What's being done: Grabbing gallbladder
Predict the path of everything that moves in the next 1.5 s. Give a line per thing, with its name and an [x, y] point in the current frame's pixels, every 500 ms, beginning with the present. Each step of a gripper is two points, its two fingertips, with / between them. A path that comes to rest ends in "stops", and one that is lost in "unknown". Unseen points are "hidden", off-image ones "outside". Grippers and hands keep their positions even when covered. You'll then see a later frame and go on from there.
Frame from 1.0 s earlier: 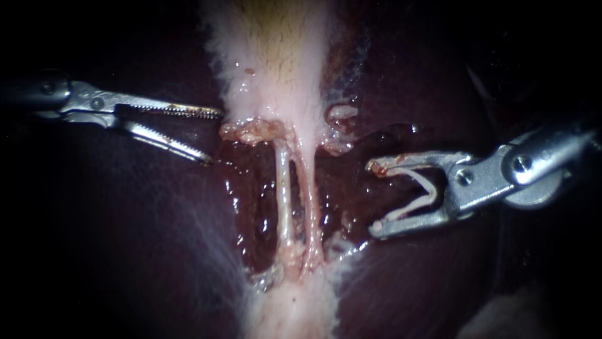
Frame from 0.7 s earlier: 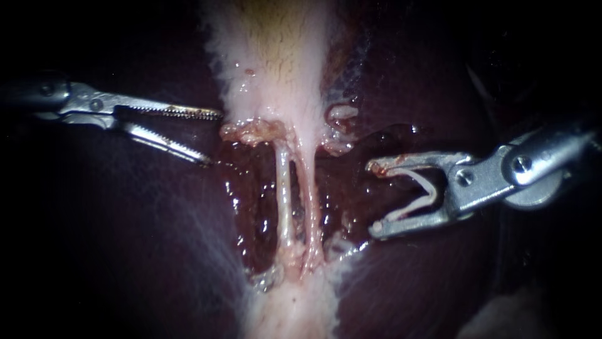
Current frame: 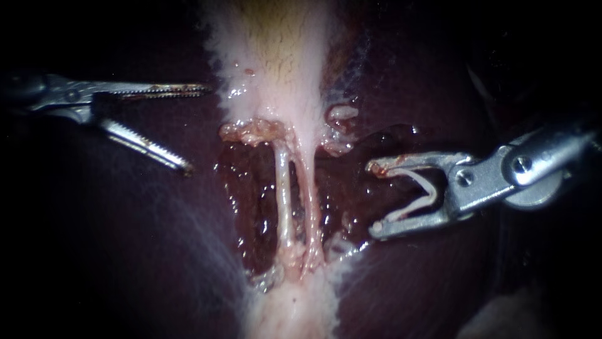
left gripper: [207, 89]/[192, 171] [249, 100]/[236, 161] [260, 112]/[252, 157] [252, 114]/[249, 129]

